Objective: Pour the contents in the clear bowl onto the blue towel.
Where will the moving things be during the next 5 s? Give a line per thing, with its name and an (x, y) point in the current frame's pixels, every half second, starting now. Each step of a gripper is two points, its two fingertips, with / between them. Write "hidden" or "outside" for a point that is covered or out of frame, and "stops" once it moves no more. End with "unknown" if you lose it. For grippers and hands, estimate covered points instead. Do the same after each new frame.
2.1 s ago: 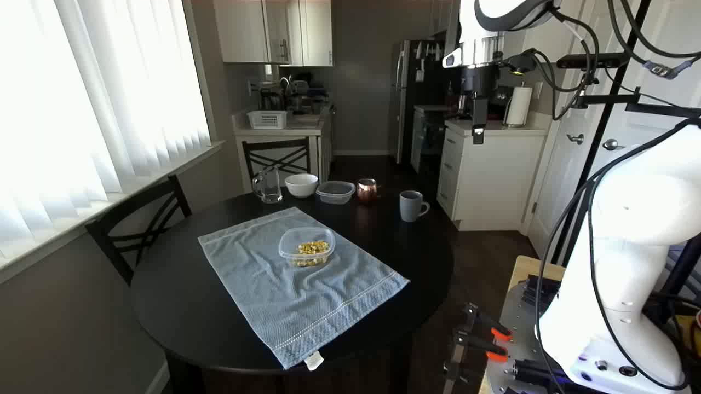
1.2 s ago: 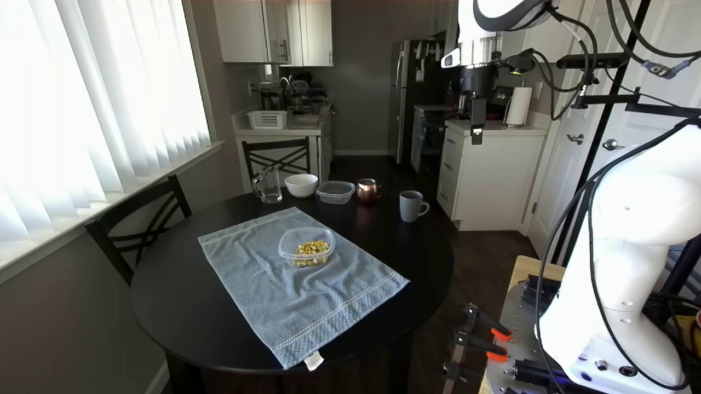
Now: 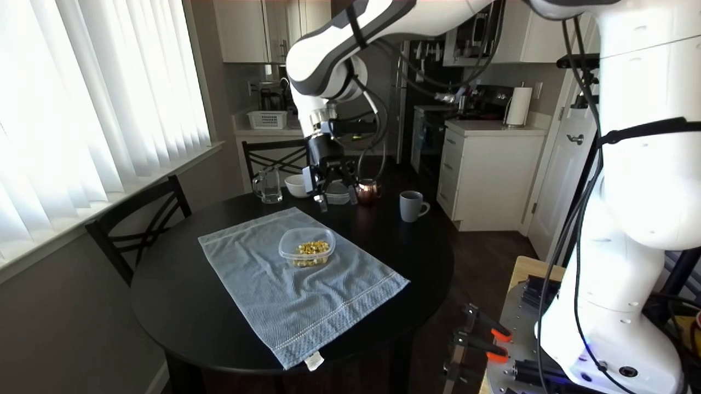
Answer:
clear plastic bowl: (307, 247) (307, 247) (307, 247) (307, 247) (307, 247) (307, 247) (307, 247) (307, 247) (307, 247) (302, 235) (285, 212)
gold wrapped candies: (312, 252) (312, 252) (312, 252) (312, 252) (312, 252) (312, 252) (312, 252) (312, 252) (312, 252) (306, 241) (287, 218)
black robot gripper: (324, 211)/(355, 204) (288, 220)/(325, 217) (279, 211)/(316, 207) (271, 202)/(308, 197) (264, 212)/(299, 208) (257, 221)/(290, 220) (252, 231)/(282, 231) (265, 239)/(286, 240) (277, 247)/(290, 248) (278, 231)/(282, 231) (264, 201)/(267, 201)

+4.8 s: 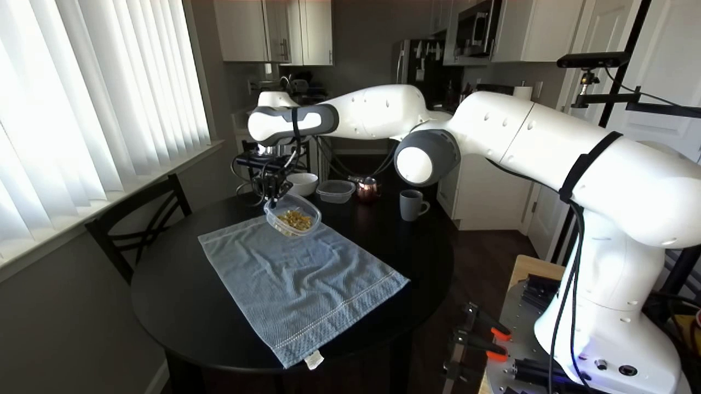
clear plastic bowl: (292, 216) (273, 206) (245, 200) (219, 183) (226, 186) (218, 188) (220, 180) (225, 172) (220, 173) (221, 188) (242, 206)
gold wrapped candies: (295, 221) (276, 213) (249, 209) (223, 194) (233, 206) (246, 228) (251, 232) (256, 239) stops
black robot gripper: (271, 207)/(274, 207) (253, 191)/(256, 192) (231, 180)/(234, 182) (209, 160)/(212, 162) (221, 163)/(223, 165) (220, 164)/(222, 167) (219, 156)/(222, 159) (222, 150)/(224, 154) (212, 153)/(215, 156) (207, 172)/(210, 174) (221, 190)/(224, 190)

